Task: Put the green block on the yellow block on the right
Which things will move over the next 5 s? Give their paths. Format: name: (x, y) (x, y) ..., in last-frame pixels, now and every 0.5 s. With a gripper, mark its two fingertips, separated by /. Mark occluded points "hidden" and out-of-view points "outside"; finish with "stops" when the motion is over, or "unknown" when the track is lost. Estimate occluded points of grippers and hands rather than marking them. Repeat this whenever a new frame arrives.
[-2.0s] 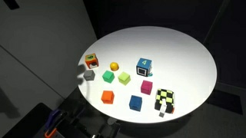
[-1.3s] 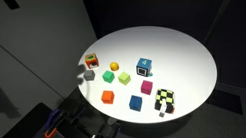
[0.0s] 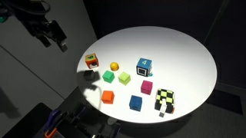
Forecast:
gripper: (65, 51)/(49, 47) (84, 54)/(70, 48) (85, 54)/(71, 48) (92, 59)/(79, 53) (97, 71)/(85, 64) (101, 76)/(88, 70) (105, 76)/(94, 71) (107, 75)/(96, 71) (110, 76)/(99, 72) (111, 77)/(101, 73) (111, 77)/(103, 73)

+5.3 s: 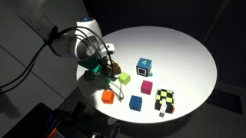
green block: (108, 77) (107, 76) (109, 73) (113, 70) (118, 71) (121, 72) stops
gripper: (110, 77)/(104, 74) (109, 76)/(103, 73) (111, 72)/(105, 69) (116, 69)/(110, 66) (120, 70)/(114, 67) (123, 71)/(117, 68) (125, 72)/(119, 68) (124, 73)/(118, 69) (125, 74)/(117, 69) (125, 72)/(114, 66) (120, 70)/(109, 64)

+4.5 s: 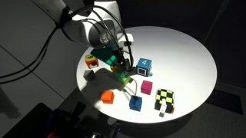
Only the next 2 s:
gripper: (125, 73)/(114, 66) (121, 70)/(110, 64) (112, 70)/(100, 64) (107, 66)/(95, 60) (108, 67)/(95, 61)

